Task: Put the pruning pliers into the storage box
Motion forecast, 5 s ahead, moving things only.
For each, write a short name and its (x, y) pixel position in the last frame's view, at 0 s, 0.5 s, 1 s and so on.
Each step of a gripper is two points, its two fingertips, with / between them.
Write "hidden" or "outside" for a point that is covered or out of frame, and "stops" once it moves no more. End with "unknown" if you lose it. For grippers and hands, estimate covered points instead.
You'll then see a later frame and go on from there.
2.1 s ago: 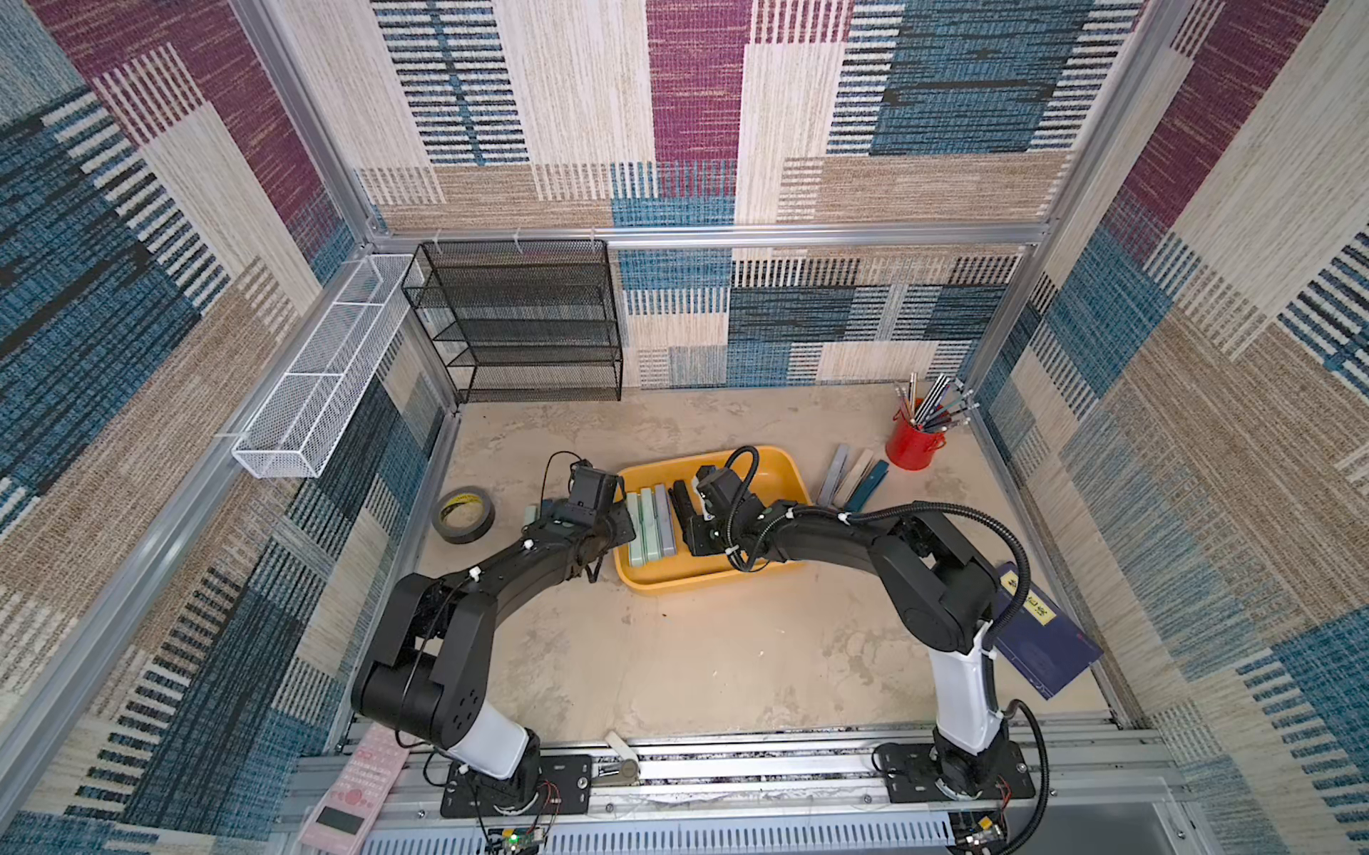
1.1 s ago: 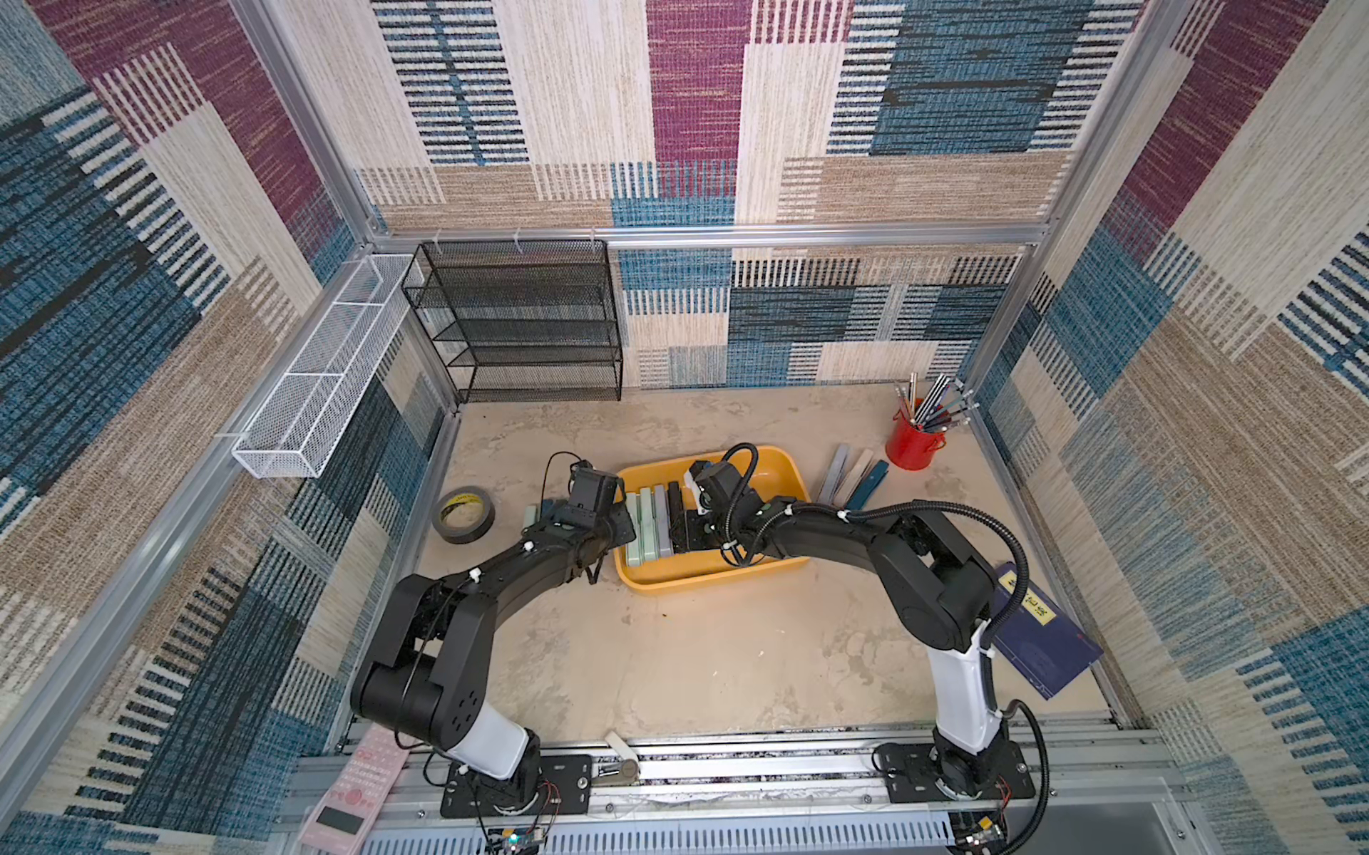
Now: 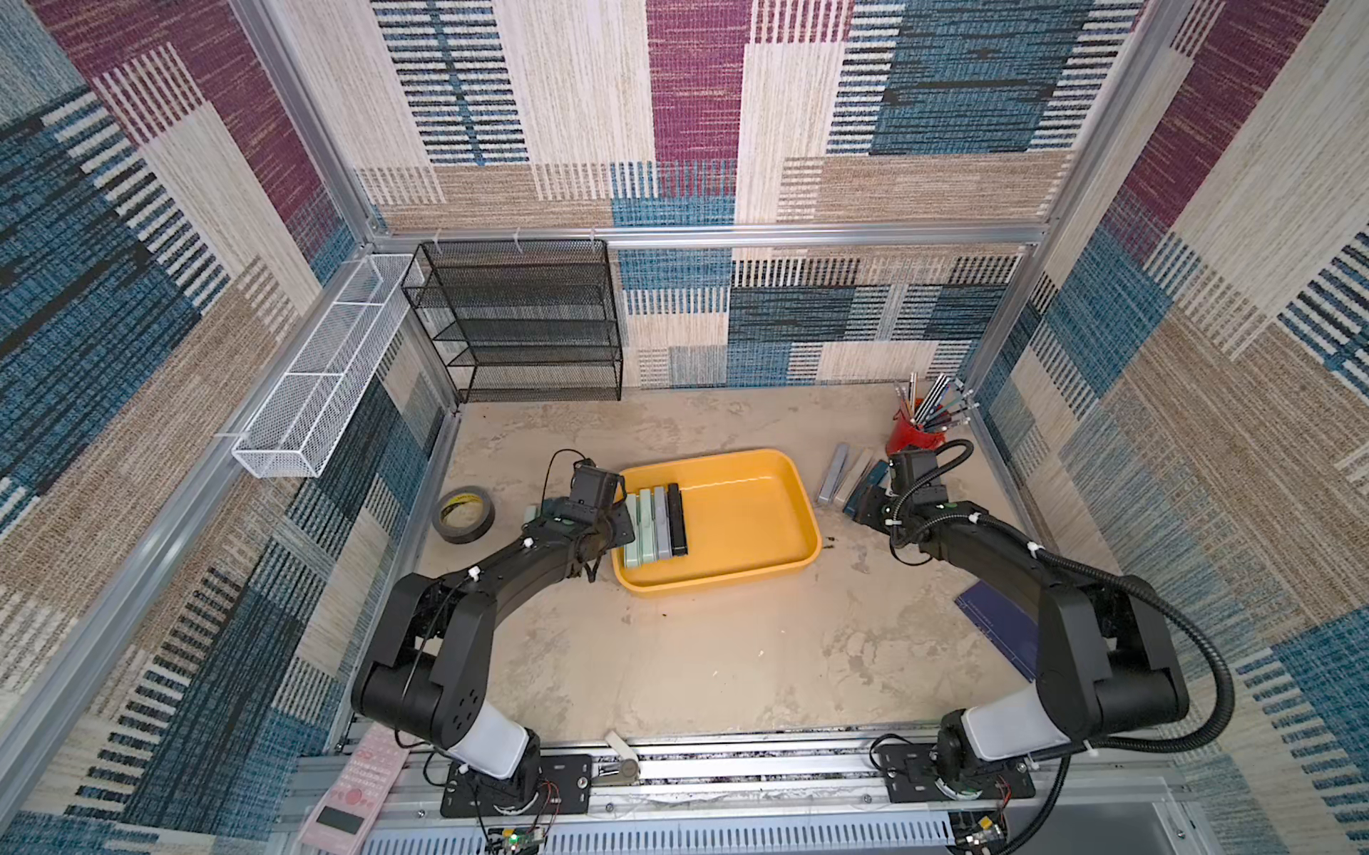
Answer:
teal pliers: (866, 487) hidden hidden (877, 492) (877, 490) (878, 487) (864, 477) (806, 474) (739, 507) (707, 515) (704, 515)
robot's right gripper: (855, 504)/(883, 515) (843, 504)/(873, 512) (850, 514)/(878, 522) (870, 513)/(901, 522) (859, 509)/(887, 516) (868, 511)/(885, 515) (875, 493)/(890, 497) (782, 507)/(796, 506) (723, 537)/(736, 536) (707, 537)/(720, 536) (697, 538)/(715, 538)

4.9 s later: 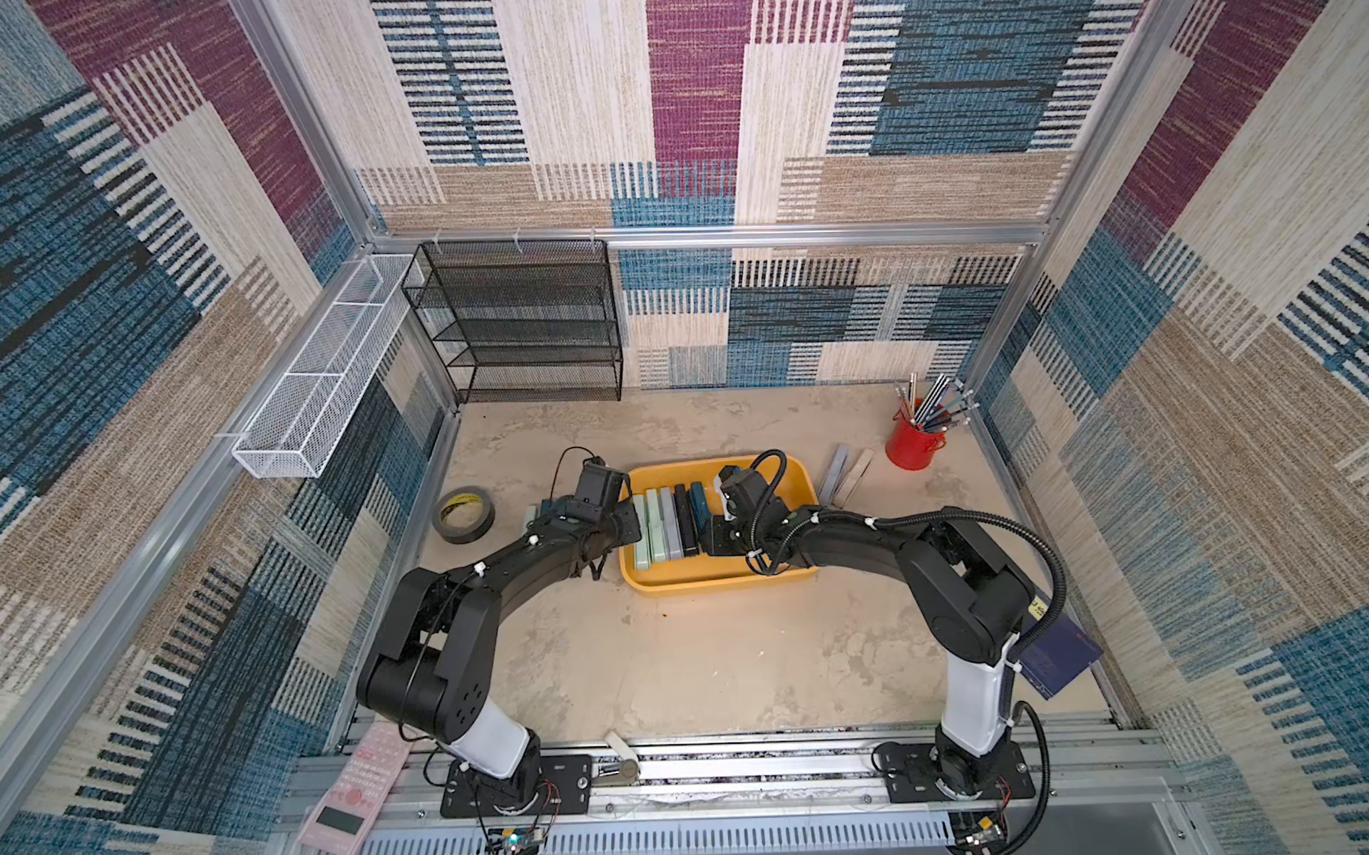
robot's right gripper: (698, 538)/(715, 538) (692, 535)/(710, 535) (713, 503)/(735, 504) (833, 484)/(862, 494) (848, 478)/(877, 490) (845, 470)/(870, 482) (843, 471)/(865, 483) (842, 472)/(862, 483) (853, 479)/(870, 487) (854, 488)/(874, 496) (861, 492)/(874, 496)

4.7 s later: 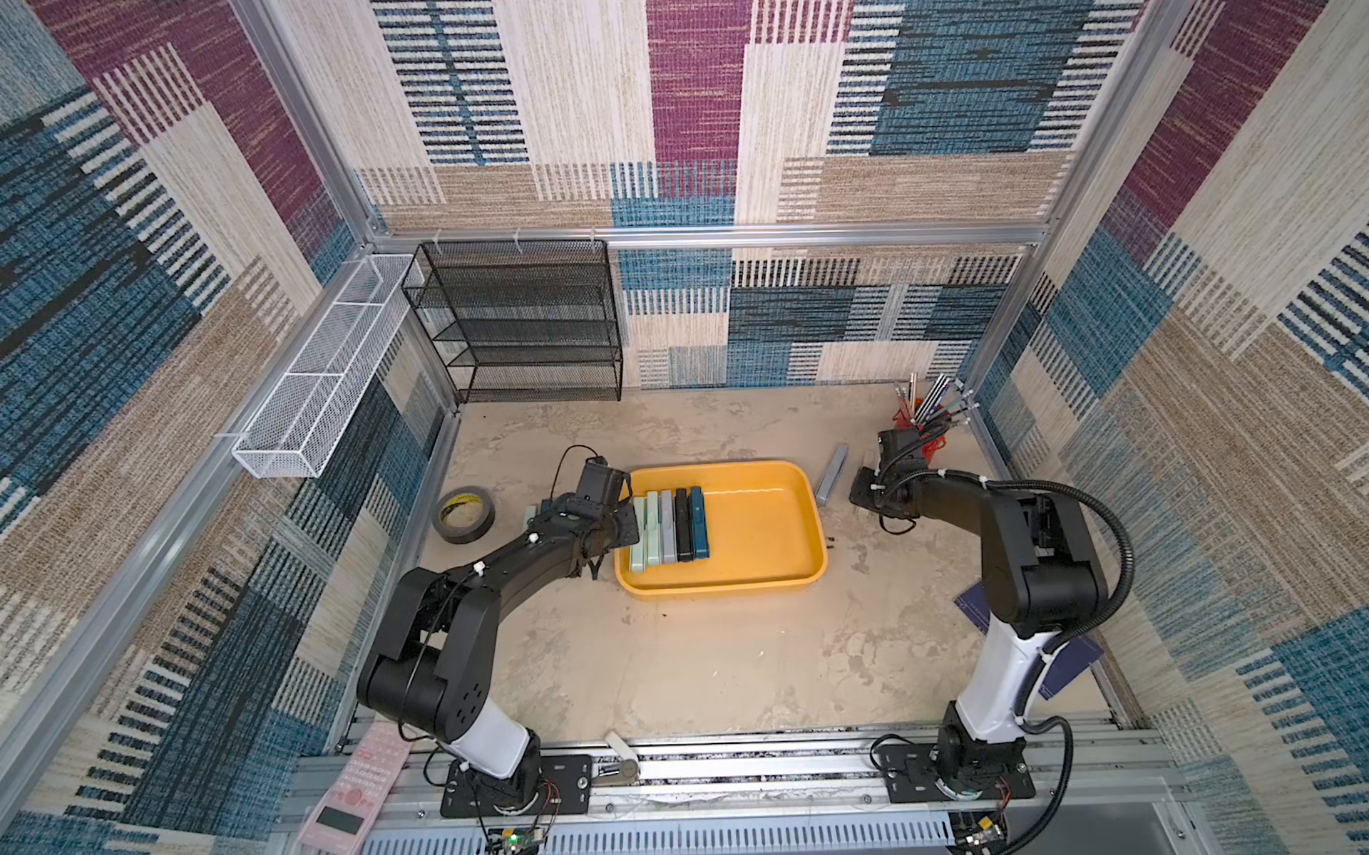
beige pliers: (868, 479) (829, 471) (790, 462) (734, 500) (721, 515) stops
robot's right gripper: (855, 491)/(872, 498) (860, 484)/(873, 488) (790, 472)/(803, 473) (728, 518)/(741, 518) (714, 532)/(726, 531) (708, 527)/(721, 527) (704, 526)/(722, 527) (706, 527)/(722, 529) (748, 483)/(767, 487) (829, 477)/(857, 489) (820, 471)/(847, 482)

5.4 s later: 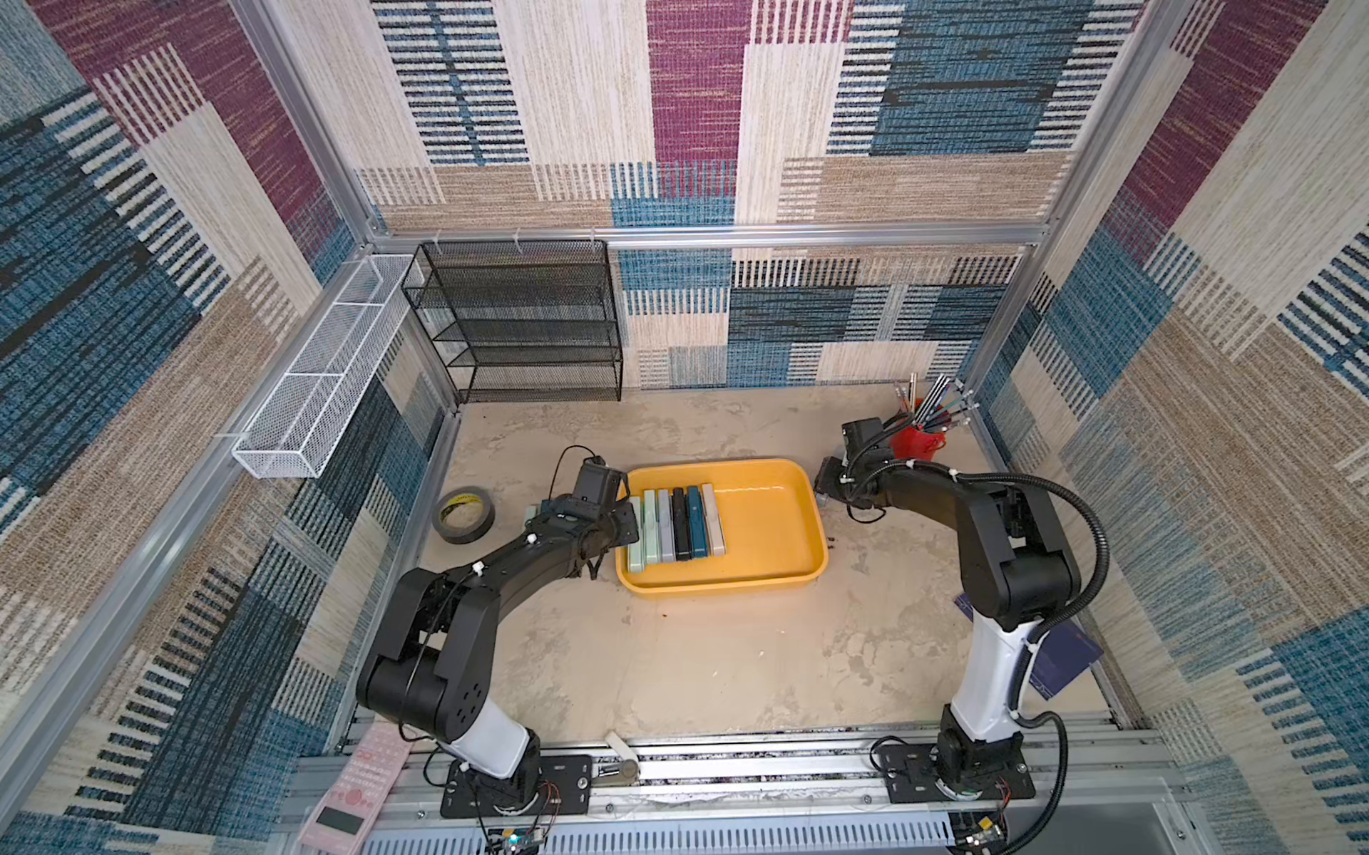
blue-grey pliers: (832, 475) (834, 475) (836, 474) (814, 473) (777, 474) (746, 500) (738, 516) stops
robot's right gripper: (817, 480)/(842, 489) (825, 482)/(842, 489) (831, 482)/(844, 486) (837, 467)/(849, 469) (790, 462)/(803, 463) (743, 511)/(755, 511) (736, 527)/(748, 527) (731, 522)/(742, 523) (726, 520)/(741, 521) (723, 519)/(739, 520) (785, 474)/(805, 476)

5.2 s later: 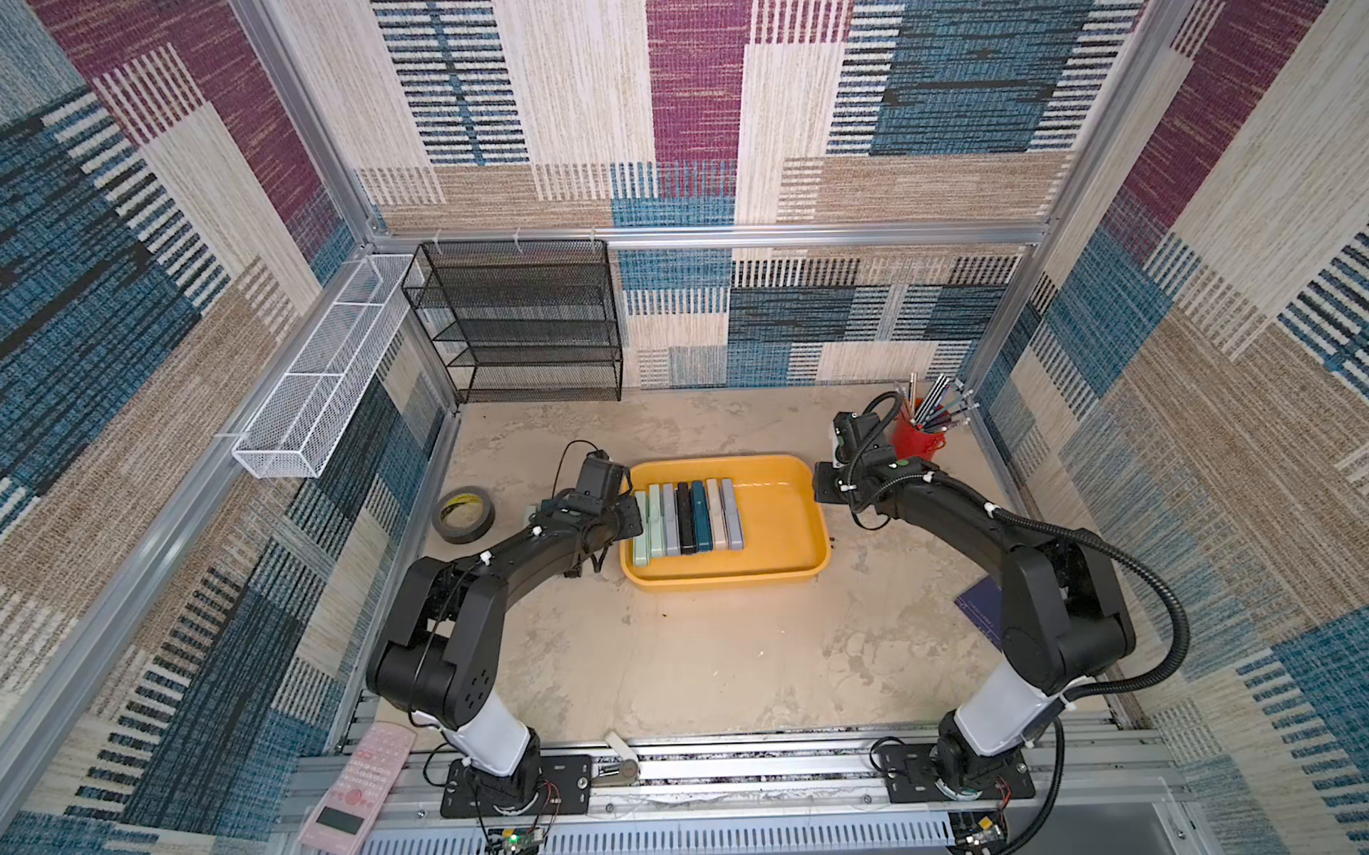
mint green pliers: (640, 530) (644, 527) (655, 526) (659, 526) (659, 526) (659, 526) (659, 526) (659, 517) (659, 504) hidden hidden
pale green pliers: (655, 522) (659, 520) (668, 519) (672, 519) (672, 519) (672, 519) (672, 519) (674, 511) (676, 500) (670, 496) (665, 493)
black pliers: (575, 545) (575, 545) hidden hidden hidden hidden (580, 547) (591, 530) (618, 507) (675, 514) (719, 519)
robot's left gripper: (625, 518)/(629, 517) (624, 518)/(634, 516) (599, 532)/(628, 526) (559, 584)/(594, 575) (558, 581)/(593, 572) (570, 566)/(600, 559) (579, 560)/(596, 557) (586, 543)/(600, 541) (634, 498)/(649, 497) (703, 507)/(717, 509) (753, 514)/(766, 518)
robot's right gripper: (813, 483)/(834, 484) (814, 500)/(824, 500) (821, 496)/(826, 496) (827, 495)/(831, 495) (827, 497)/(831, 497) (827, 495)/(830, 495) (826, 494)/(830, 494) (826, 498)/(829, 498) (827, 517)/(831, 519) (805, 510)/(823, 522) (851, 469)/(872, 481)

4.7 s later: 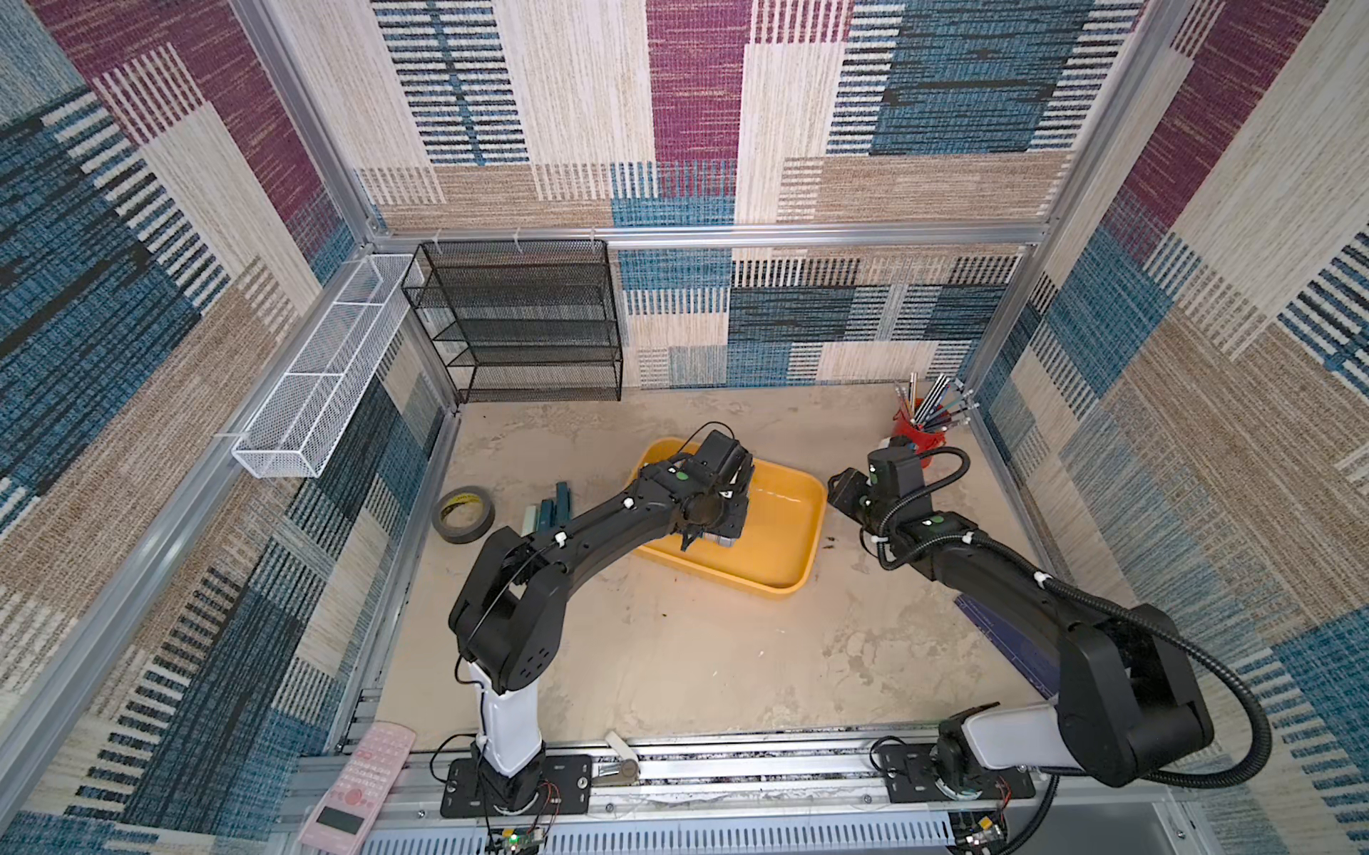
black pliers: (702, 517) (734, 521) (746, 522) stops
robot's left gripper: (723, 517)/(737, 520) (749, 523)/(763, 527) (750, 527)/(763, 532) (747, 531)/(761, 535) (746, 530)/(762, 535) (744, 514)/(768, 522) (650, 472)/(683, 477) (595, 479)/(628, 478) (614, 487)/(640, 486) stops
robot's right gripper: (831, 481)/(851, 493) (863, 471)/(884, 484) (862, 474)/(882, 486) (858, 478)/(878, 489) (858, 480)/(878, 491) (857, 477)/(878, 488) (820, 475)/(841, 481) (758, 504)/(785, 508) (742, 525)/(767, 531) (731, 514)/(755, 520) (743, 496)/(767, 503)

